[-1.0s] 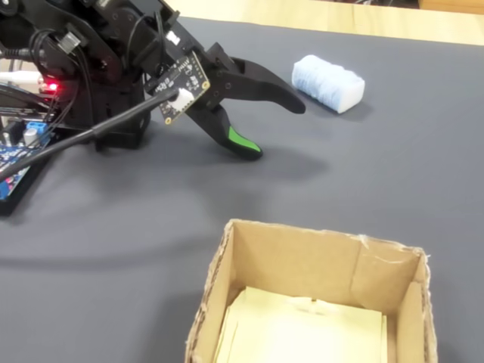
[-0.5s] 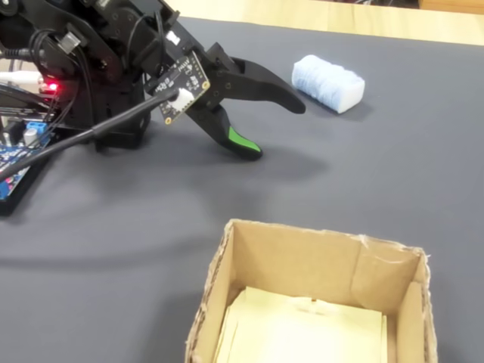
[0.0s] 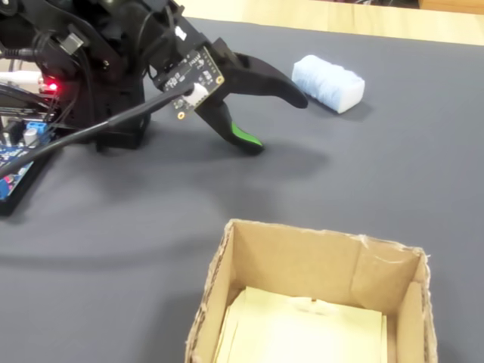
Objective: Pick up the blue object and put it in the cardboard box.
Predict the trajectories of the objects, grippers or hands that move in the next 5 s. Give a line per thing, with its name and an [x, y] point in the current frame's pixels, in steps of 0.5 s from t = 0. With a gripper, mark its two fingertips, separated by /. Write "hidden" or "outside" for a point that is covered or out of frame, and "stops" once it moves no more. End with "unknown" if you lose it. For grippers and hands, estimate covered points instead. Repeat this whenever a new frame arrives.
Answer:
light blue yarn-wrapped foam block: [328, 84] [328, 84] [328, 84] [323, 84] [320, 86] [330, 85] [347, 87] [340, 123] [338, 213] [306, 316] [293, 357]
black robot gripper: [261, 149]/[305, 104] [278, 117]/[321, 71] [307, 99]/[347, 58] [313, 104]/[350, 69] [314, 107]/[344, 81] [323, 106]/[354, 80] [334, 111]/[373, 85] [318, 153]/[348, 142] [308, 238]/[340, 221] [327, 241]/[364, 221] [363, 169]/[410, 119]

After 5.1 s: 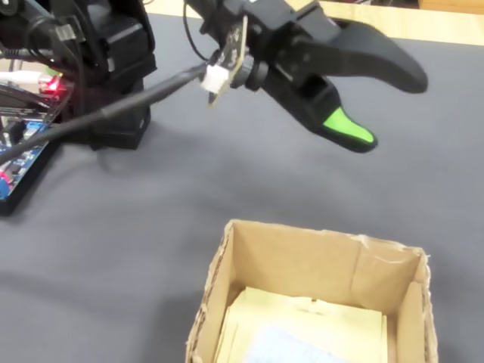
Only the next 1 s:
black robot gripper: [373, 144]/[423, 85] [312, 136]/[352, 84] [273, 145]/[312, 98]

